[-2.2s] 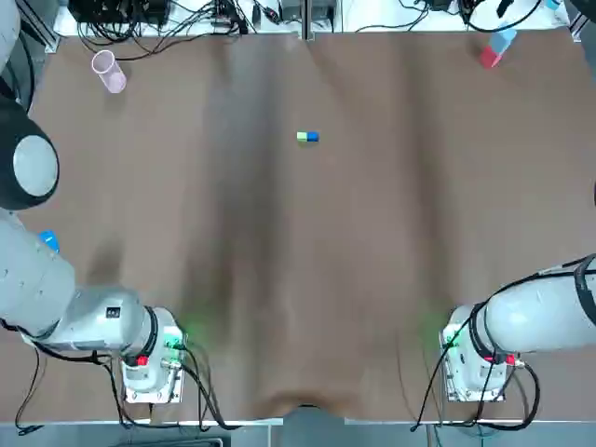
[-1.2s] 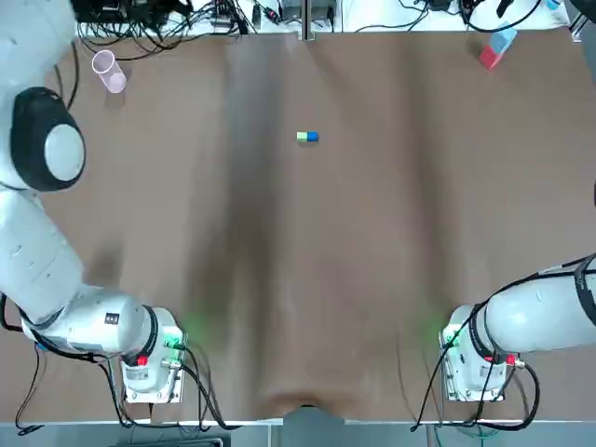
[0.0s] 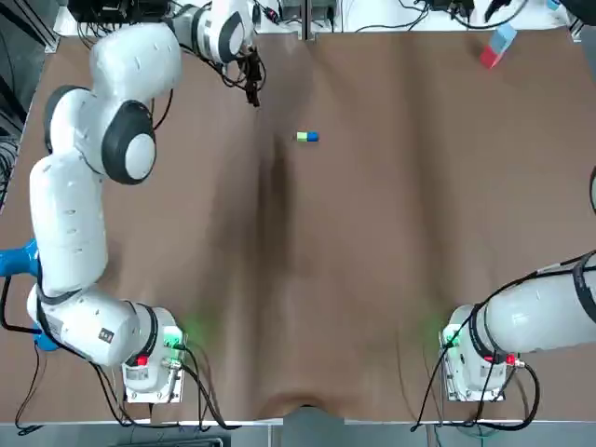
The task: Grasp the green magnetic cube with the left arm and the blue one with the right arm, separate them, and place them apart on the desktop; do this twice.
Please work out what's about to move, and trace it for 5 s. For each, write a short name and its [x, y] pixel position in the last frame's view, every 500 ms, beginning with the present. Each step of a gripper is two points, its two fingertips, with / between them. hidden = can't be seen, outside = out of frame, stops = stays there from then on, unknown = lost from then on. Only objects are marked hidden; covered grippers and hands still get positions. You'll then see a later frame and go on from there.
left gripper: [256, 106]/[258, 96] [271, 119]/[273, 109] [285, 132]/[287, 122] [297, 143]/[299, 132] [298, 145]/[300, 133] [298, 145]/[300, 133] [299, 145]/[300, 133] [299, 143]/[300, 133] [299, 141]/[299, 133] [296, 140]/[297, 132] [284, 129]/[286, 122]
right gripper: outside outside outside [332, 138]/[332, 125] [318, 145]/[318, 129] [311, 147]/[312, 132] [310, 147]/[311, 132] [310, 144]/[311, 132] stops

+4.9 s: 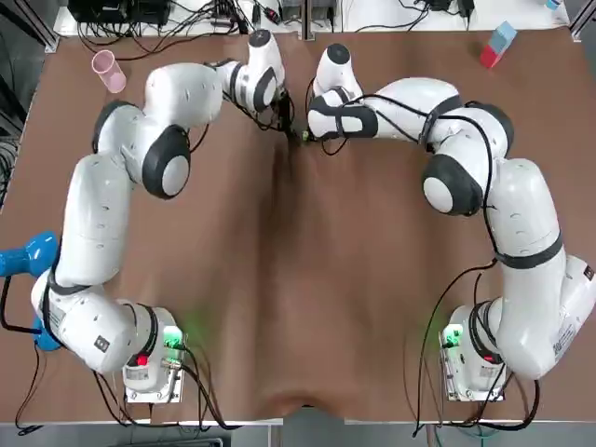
left gripper: [290, 135]/[291, 128] [264, 104]/[266, 97] [265, 104]/[267, 95] [273, 111]/[276, 100] [281, 126]/[284, 114] [290, 142]/[293, 129] [294, 147]/[297, 133] [297, 148]/[299, 134] [299, 150]/[302, 135] [299, 147]/[302, 135] [299, 144]/[301, 134]

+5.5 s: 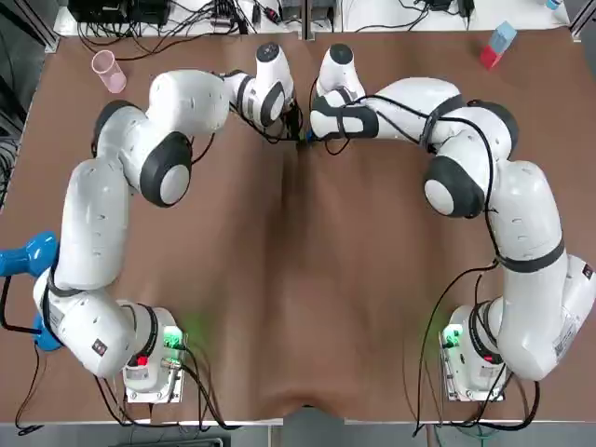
green magnetic cube: hidden hidden hidden [261, 232] [260, 291] [260, 308] stops
left gripper: [298, 141]/[300, 133] [278, 140]/[281, 133] [260, 174]/[265, 169] [254, 224]/[262, 218] [247, 259]/[260, 251] [251, 188]/[264, 172] [271, 140]/[278, 117] [291, 136]/[294, 113] [295, 144]/[299, 123] [298, 146]/[302, 126] [300, 148]/[304, 128]
right gripper: [313, 141]/[313, 132] [313, 141]/[313, 132] [315, 139]/[315, 129] [318, 138]/[318, 126] [317, 142]/[318, 129] [316, 143]/[317, 130] [319, 142]/[320, 129] [325, 142]/[326, 128] [331, 142]/[331, 128] stops

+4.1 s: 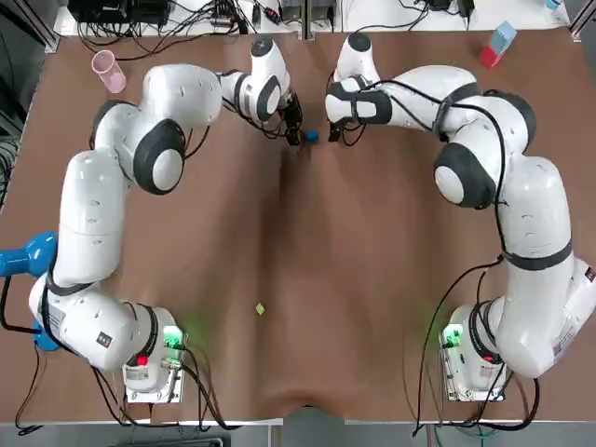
left gripper: [296, 145]/[300, 125] [298, 147]/[302, 126] [301, 148]/[305, 128] [303, 149]/[307, 130] [306, 147]/[308, 132] [308, 146]/[310, 133] stops
right gripper: [332, 142]/[332, 128] [331, 142]/[332, 128] [331, 142]/[332, 128] [331, 142]/[332, 129] [331, 142]/[332, 129] [331, 142]/[332, 129] [329, 143]/[330, 129] [320, 149]/[321, 133] [316, 148]/[317, 135] [316, 146]/[316, 135] [320, 142]/[320, 133]

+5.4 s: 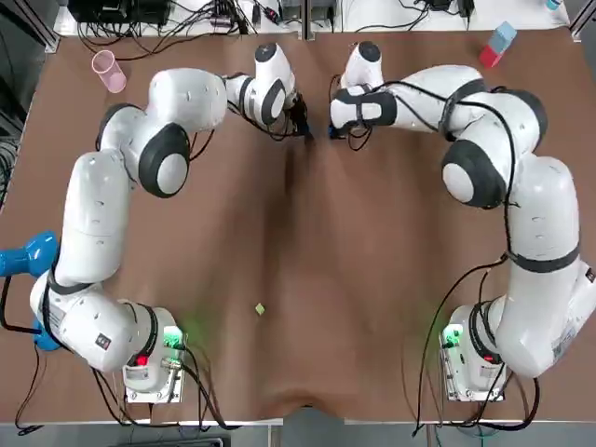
blue magnetic cube: [308, 135] [317, 138] [332, 157] [334, 160] stops
blue magnetic cube: [332, 132] [345, 145] [347, 196] [354, 244] [358, 268] [356, 272] stops
left gripper: [307, 139]/[309, 130] [315, 142]/[317, 134] [330, 162]/[332, 152] [328, 157]/[332, 141] [292, 119]/[299, 94] [216, 52]/[223, 30] outside outside outside outside outside
right gripper: [332, 138]/[332, 129] [347, 150]/[345, 141] [350, 199]/[346, 191] [356, 246]/[349, 239] [353, 257]/[347, 248] [337, 228]/[333, 214] [338, 146]/[335, 133] [330, 127]/[328, 116] [326, 145]/[325, 133] [329, 151]/[327, 139] [331, 156]/[328, 145]

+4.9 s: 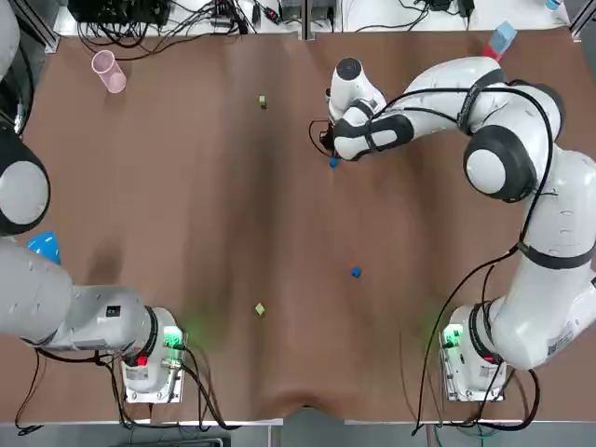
blue magnetic cube: [332, 162] [333, 162] [333, 163] [333, 164] [333, 164] [335, 153] hidden hidden hidden [329, 70] [329, 70]
right gripper: [331, 156]/[328, 144] [331, 156]/[328, 146] [331, 157]/[329, 147] [331, 162]/[329, 151] [334, 167]/[330, 158] [337, 142]/[334, 133] [340, 78]/[337, 69] [336, 62]/[333, 52] [340, 51]/[337, 40] [344, 40]/[341, 28] [352, 35]/[349, 22]

